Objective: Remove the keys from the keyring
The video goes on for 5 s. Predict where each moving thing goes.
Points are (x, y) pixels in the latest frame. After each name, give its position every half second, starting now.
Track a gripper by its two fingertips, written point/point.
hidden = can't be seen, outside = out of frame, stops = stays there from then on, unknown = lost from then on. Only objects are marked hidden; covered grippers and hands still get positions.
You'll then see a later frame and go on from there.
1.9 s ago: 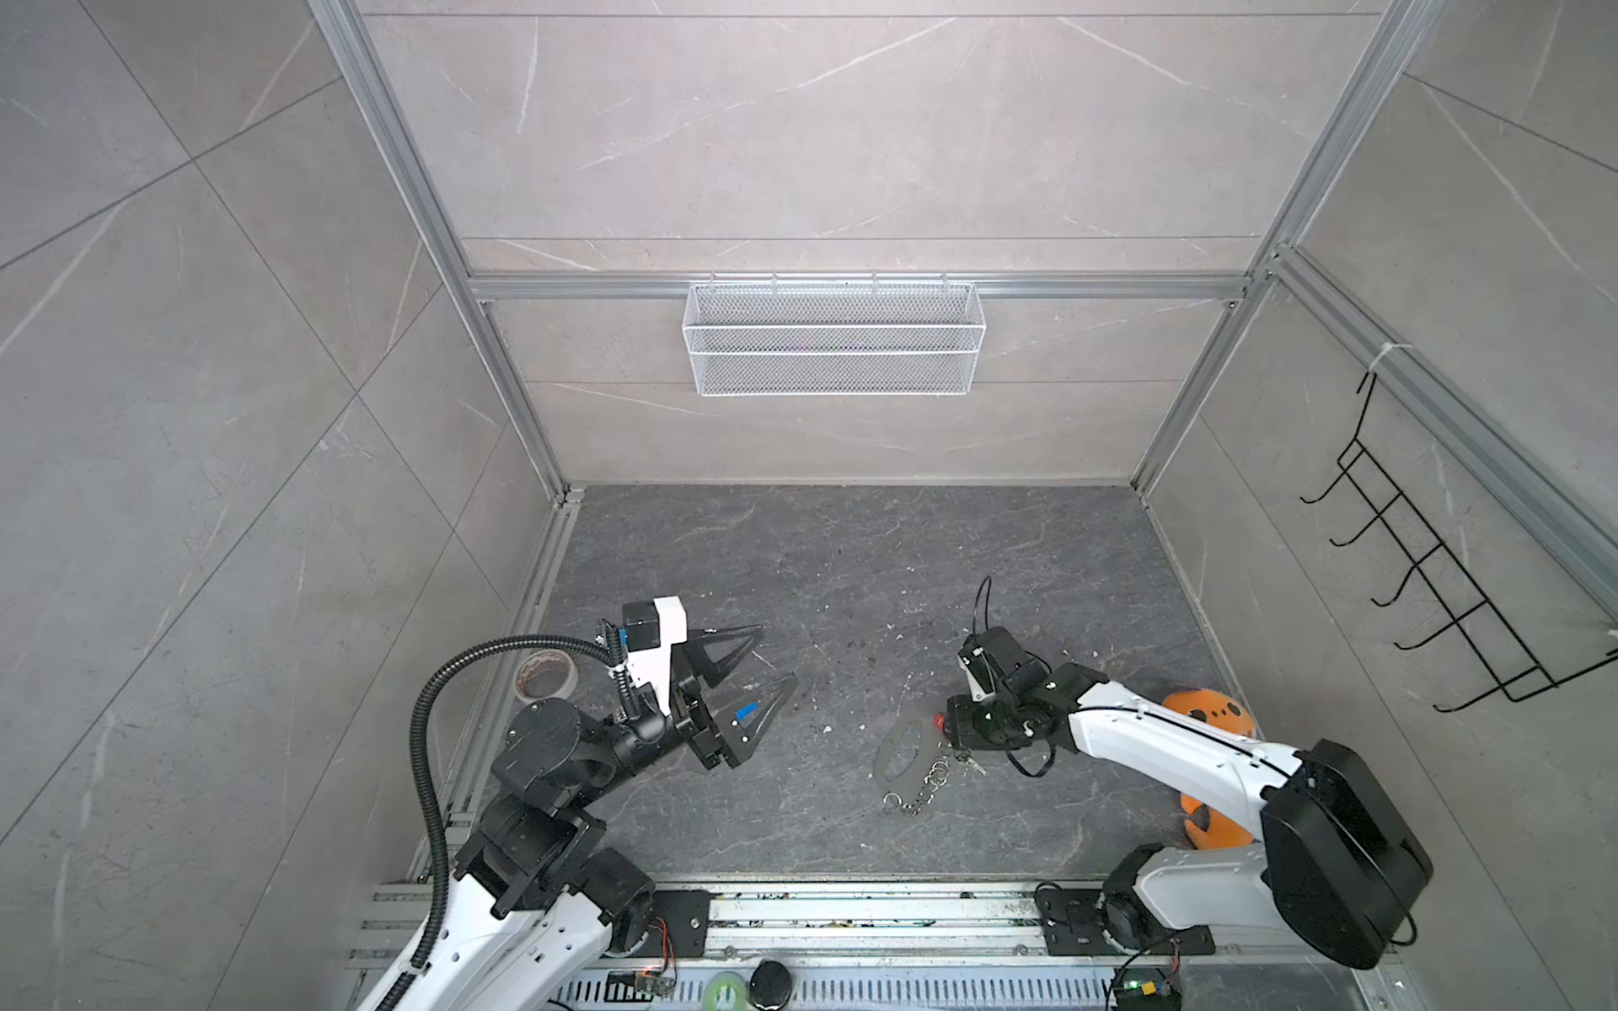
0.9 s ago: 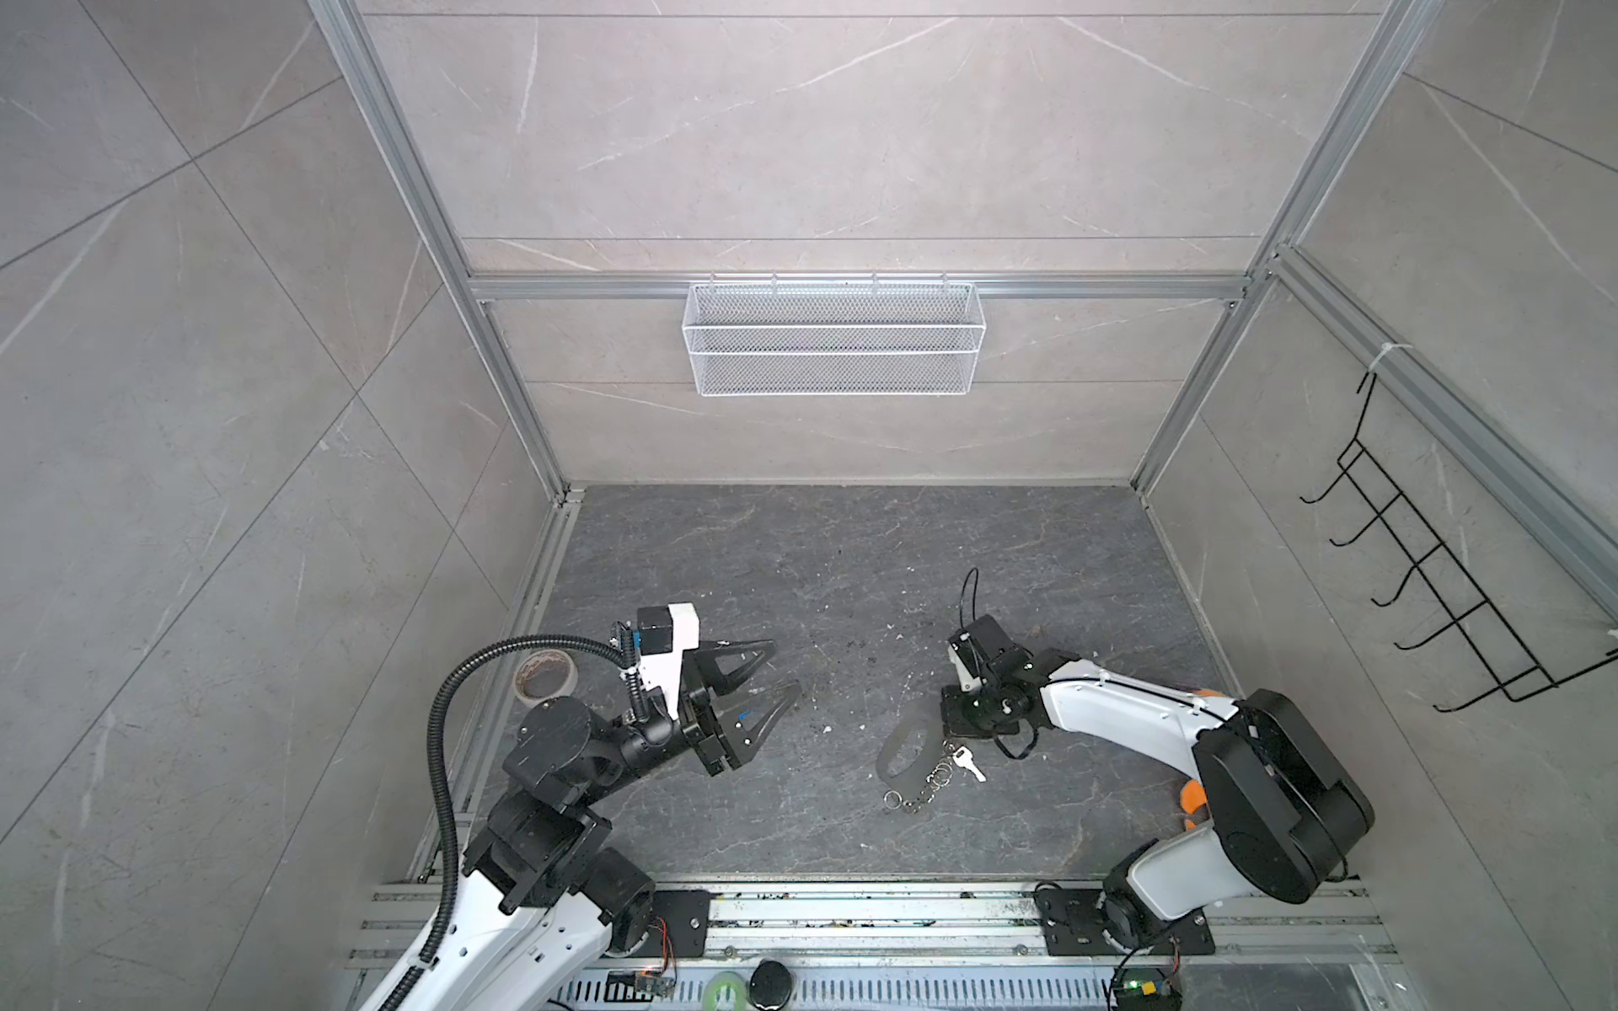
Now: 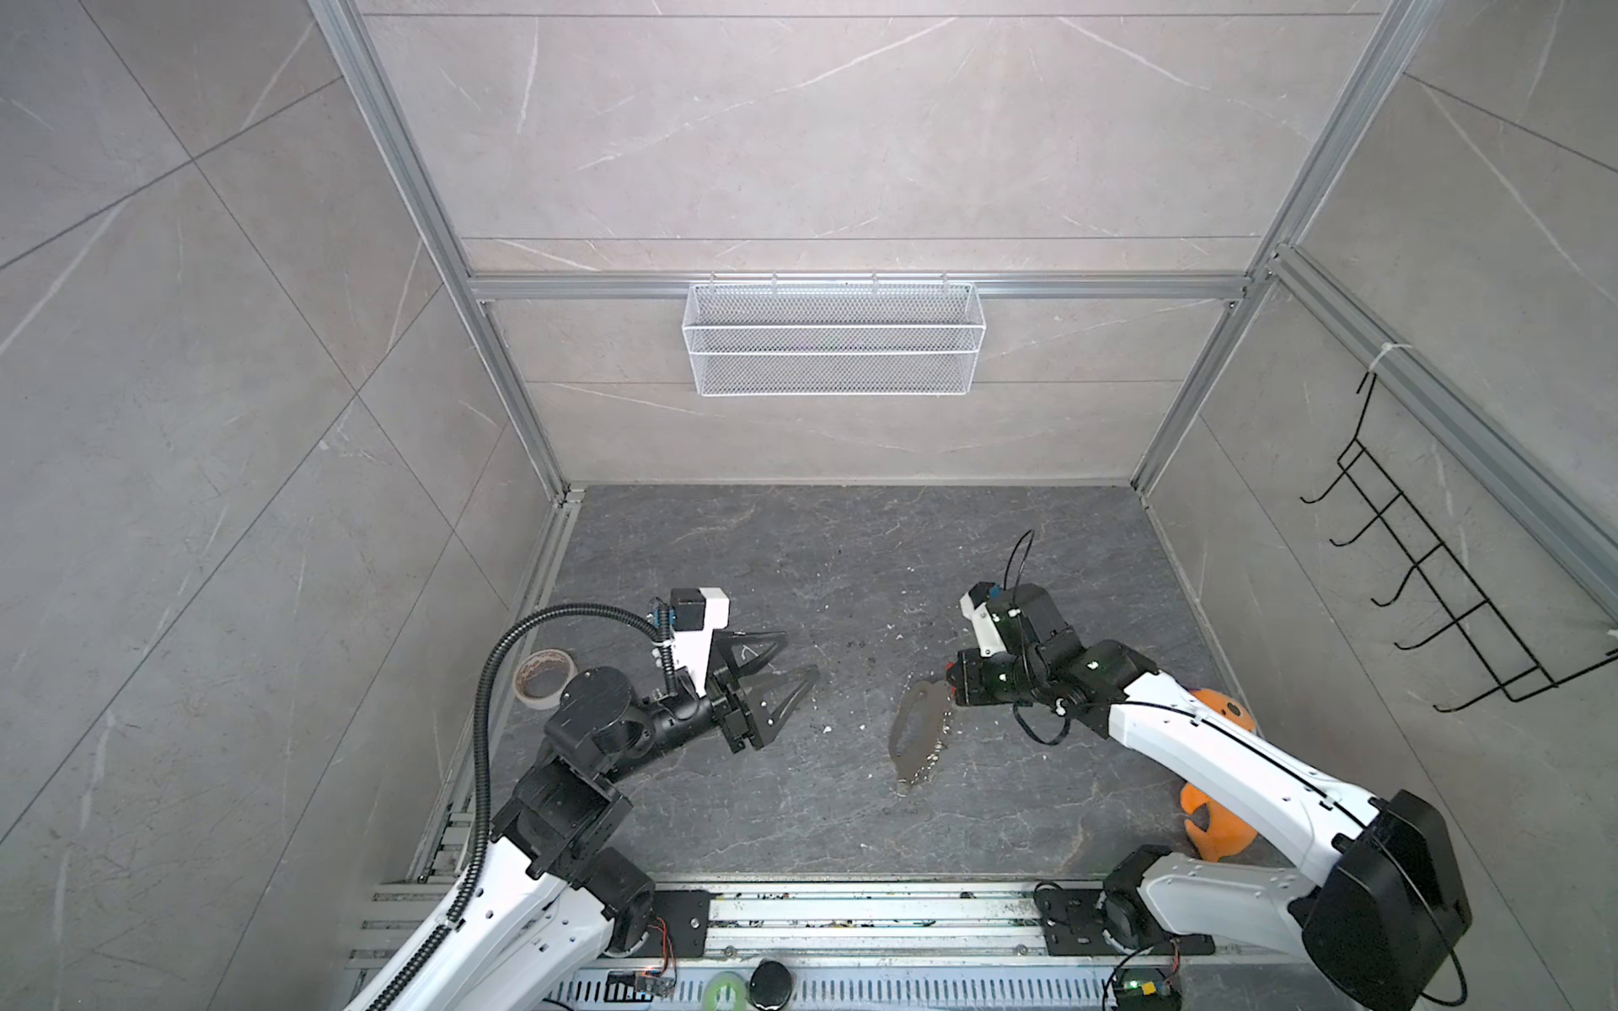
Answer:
grey metal key holder plate with rings: (923, 728) (950, 680) (935, 667) (909, 662) (878, 655) (858, 645) (840, 649) (827, 652) (819, 670) (814, 683) (816, 685)
key with red tag: (953, 685) (939, 639) (918, 615) (897, 604) (878, 600) (863, 595) (861, 590) (864, 602) (873, 622) (883, 640) (892, 645)
robot's left gripper: (793, 636)/(820, 670) (807, 639)/(837, 664) (827, 631)/(857, 653) (847, 630)/(872, 652) (844, 630)/(869, 656) (849, 642)/(871, 663) (842, 649)/(849, 655) (831, 646)/(831, 646) (825, 661)/(825, 661) stops
robot's right gripper: (950, 677)/(950, 677) (934, 633)/(934, 633) (911, 602)/(911, 602) (892, 593)/(892, 593) (874, 587)/(874, 587) (859, 583)/(859, 583) (857, 577)/(857, 577) (862, 591)/(862, 591) (870, 614)/(870, 614) (880, 632)/(880, 632) (888, 634)/(888, 634)

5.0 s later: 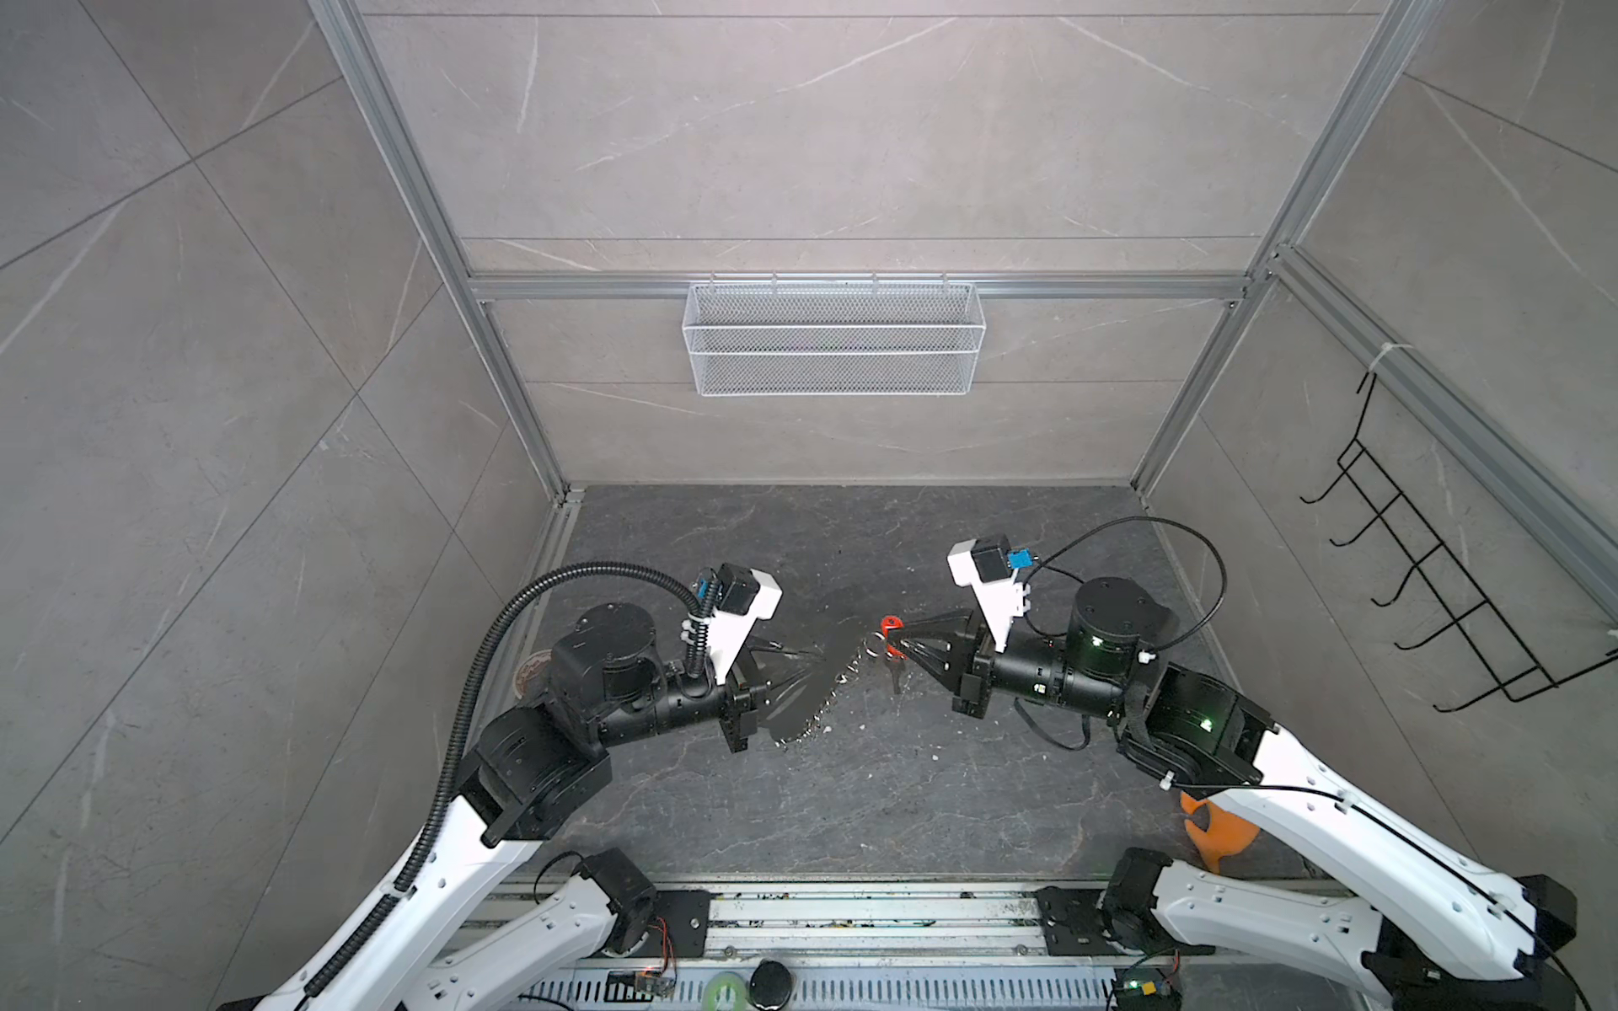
grey metal key holder plate with rings: (817, 685) (817, 682) (818, 682) (822, 684) (831, 688) (834, 703) (833, 719) (829, 723) (827, 721) (824, 716) (820, 703)
key with red tag: (892, 645) (895, 642) (901, 640) (897, 655) (892, 693) (883, 726) (876, 747) (878, 750) (877, 748) (878, 731) (876, 706)
robot's left gripper: (825, 662)/(825, 662) (824, 661)/(824, 661) (831, 655)/(831, 655) (834, 668)/(834, 668) (838, 673)/(838, 673) (843, 689)/(843, 689) (838, 705)/(838, 705) (834, 708)/(834, 708) (835, 707)/(835, 707) (834, 702)/(834, 702) (829, 691)/(829, 691)
robot's right gripper: (889, 633)/(889, 633) (890, 629)/(890, 629) (896, 632)/(898, 629) (898, 638)/(902, 630) (908, 647)/(915, 629) (911, 680)/(913, 648) (912, 703)/(898, 666) (904, 710)/(888, 682) (896, 711)/(885, 695) (889, 709)/(887, 705) (889, 697)/(889, 697)

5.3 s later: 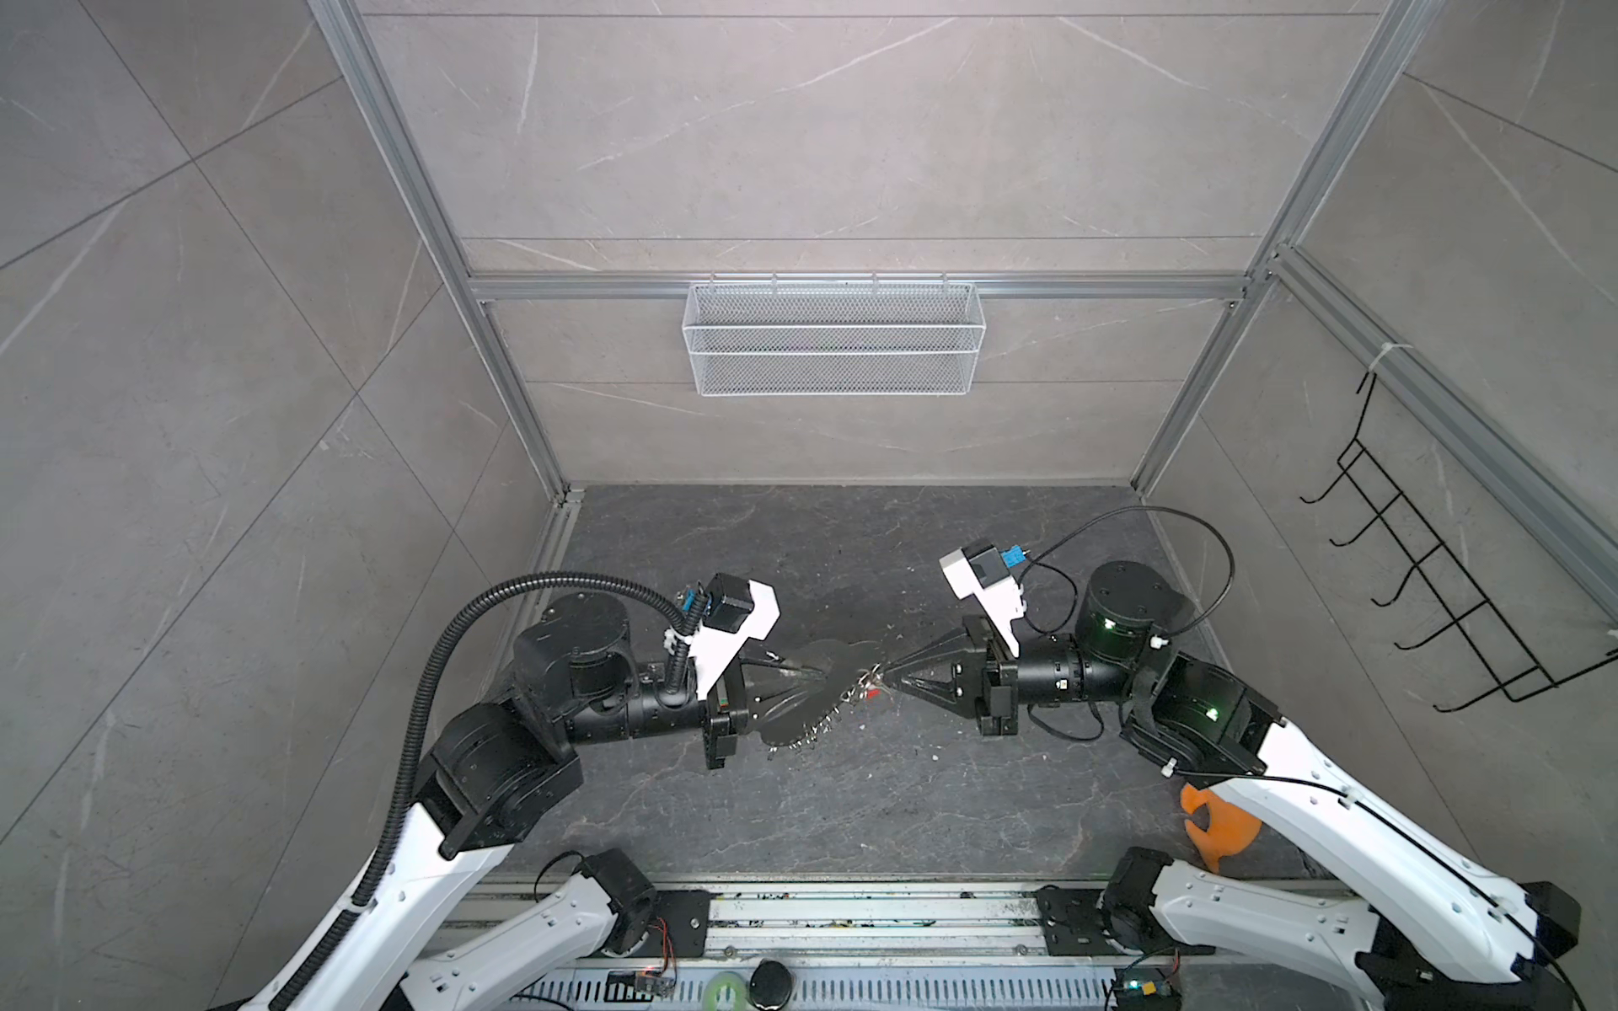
grey metal key holder plate with rings: (819, 693) (836, 657) (854, 681) (872, 720) (872, 726) (869, 737) (862, 751) (853, 764) (852, 770) (848, 764) (843, 759)
key with red tag: (872, 693) (885, 669) (887, 693) (887, 728) (885, 728) (882, 734) stops
robot's left gripper: (825, 676)/(825, 676) (808, 649)/(822, 664) (814, 665)/(829, 693) (859, 688)/(866, 723) (866, 691)/(873, 724) (865, 707)/(867, 721) (877, 727)/(877, 732) (878, 724)/(878, 732) (877, 716)/(877, 724) stops
robot's right gripper: (885, 676)/(885, 676) (890, 649)/(890, 649) (896, 684)/(896, 684) (894, 710)/(894, 710) (890, 710)/(890, 710) (887, 721)/(887, 721) (886, 729)/(886, 729) (884, 733)/(884, 733) (883, 738)/(883, 738) (882, 730)/(882, 730) (877, 720)/(877, 720)

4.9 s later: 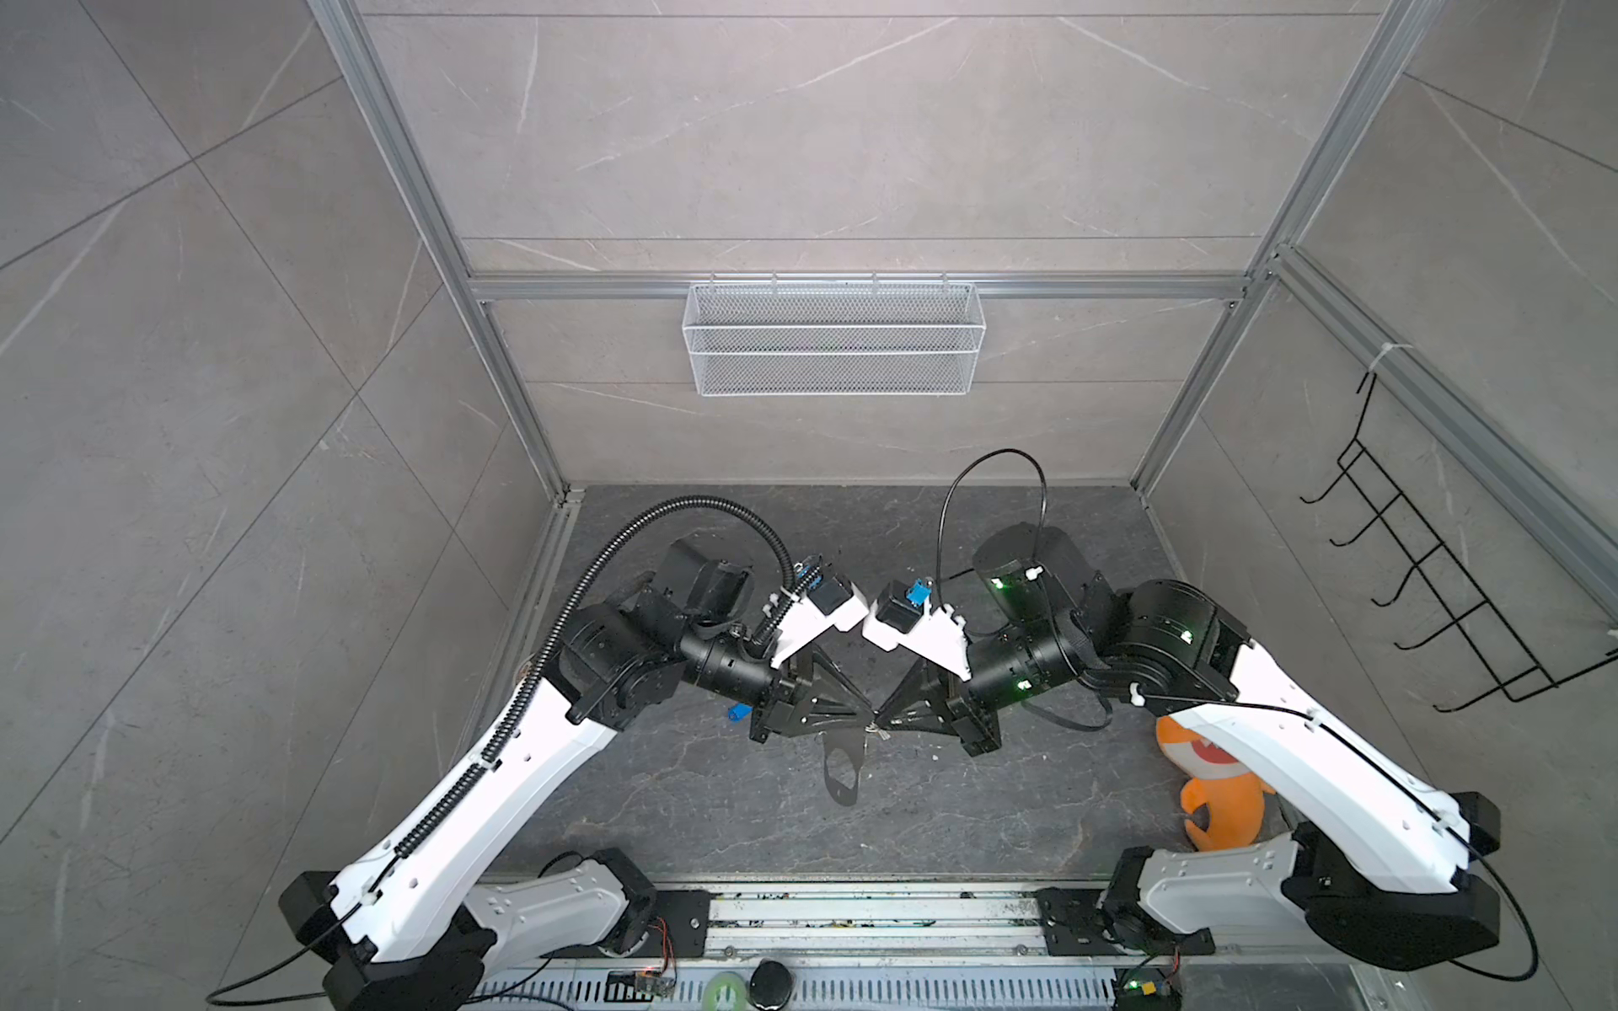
grey metal key holder plate with rings: (844, 758) (839, 761) (862, 763) (867, 763) (861, 764) (854, 766) (838, 753) (816, 736) (819, 712) (804, 733) (812, 695)
key with red tag: (875, 736) (872, 733) (862, 737) (864, 734) (870, 733) (876, 733) (872, 736) (859, 738) (845, 737) (837, 730) (920, 710)
robot's left gripper: (874, 710)/(875, 719) (873, 714)/(873, 714) (863, 717)/(863, 717) (860, 718)/(860, 718) (862, 719)/(862, 719) (864, 710)/(864, 710) (856, 694)/(856, 694) (853, 685)/(853, 685) (859, 676)/(859, 676) (839, 662)/(839, 662) (829, 658)/(829, 658)
robot's right gripper: (879, 721)/(879, 721) (875, 719)/(875, 719) (870, 716)/(871, 703) (886, 733)/(889, 699) (873, 731)/(875, 699) (867, 725)/(867, 723) (862, 725)/(862, 724) (850, 732)/(850, 732) (837, 718)/(837, 718) (828, 712)/(828, 712) (915, 694)/(915, 694)

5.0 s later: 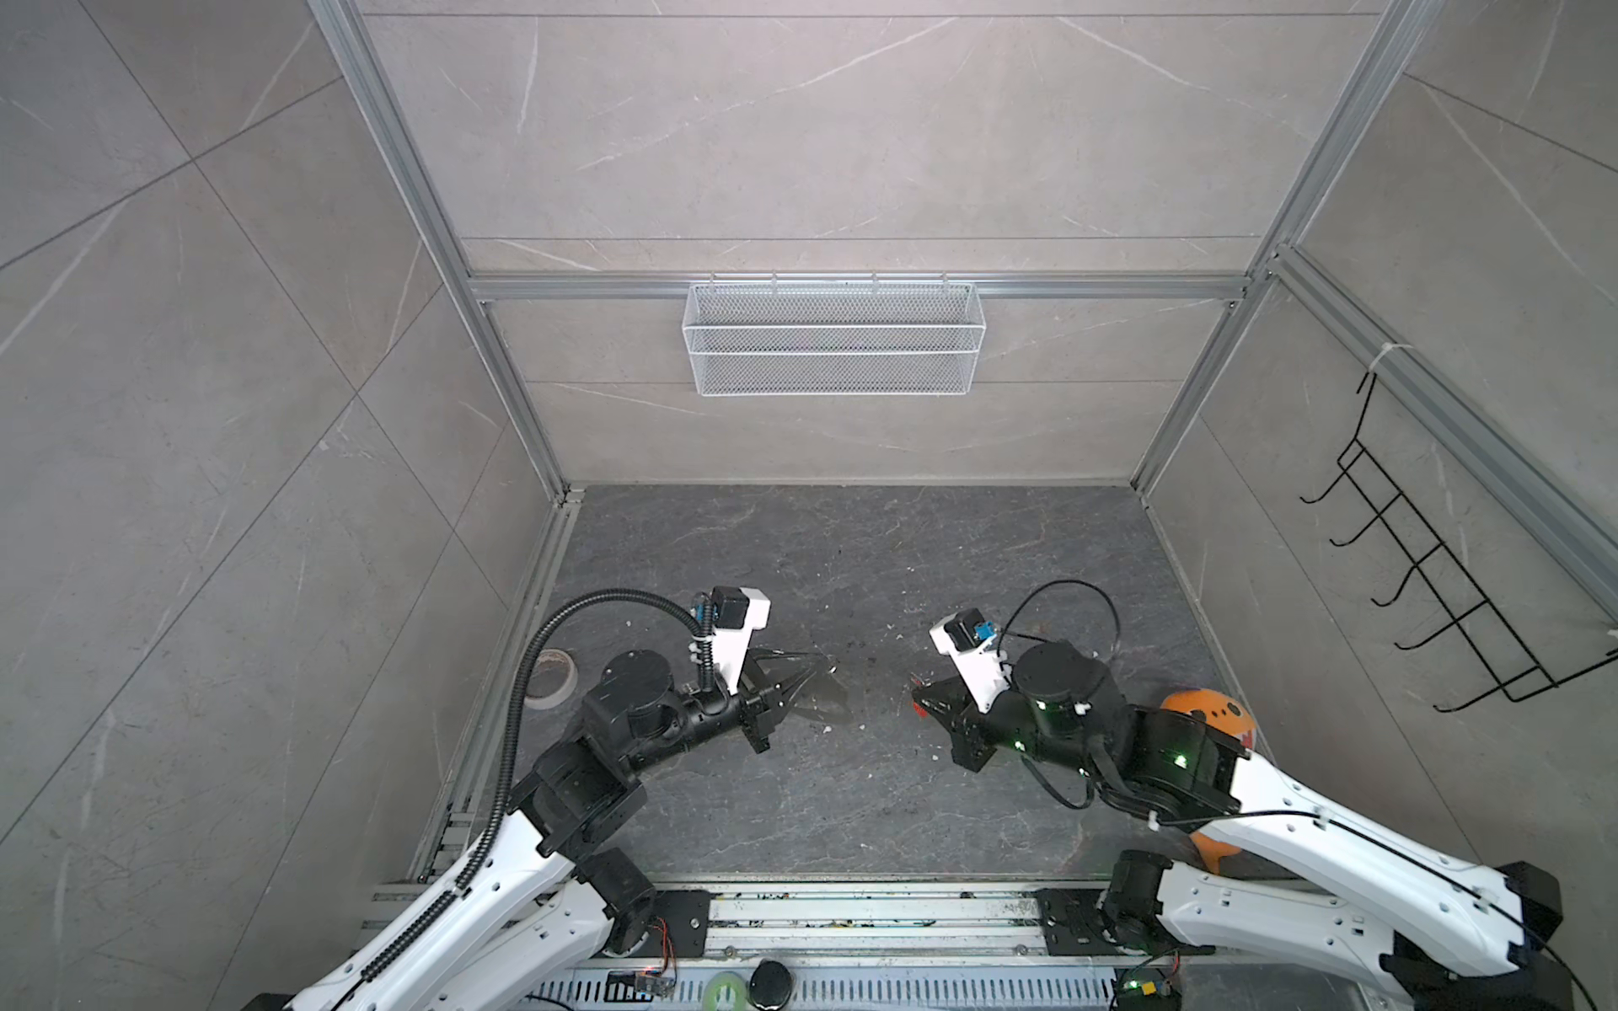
key with red tag: (920, 710) (930, 758) (943, 751) stops
robot's left gripper: (829, 658)/(829, 658) (849, 678)/(849, 678) (861, 685)/(861, 685) (824, 657)/(861, 658) (789, 605)/(845, 613) (670, 564)/(743, 561) (591, 646)/(654, 632) (608, 660)/(669, 650) (604, 647)/(665, 635) stops
robot's right gripper: (915, 694)/(915, 694) (923, 748)/(927, 747) (912, 714)/(951, 705) (931, 693)/(984, 680) (950, 667)/(1003, 653) (958, 649)/(1012, 635) (962, 651)/(1016, 637) (961, 661)/(1014, 648) (970, 634)/(1032, 627) (1015, 625)/(1081, 623) (1025, 624)/(1085, 627)

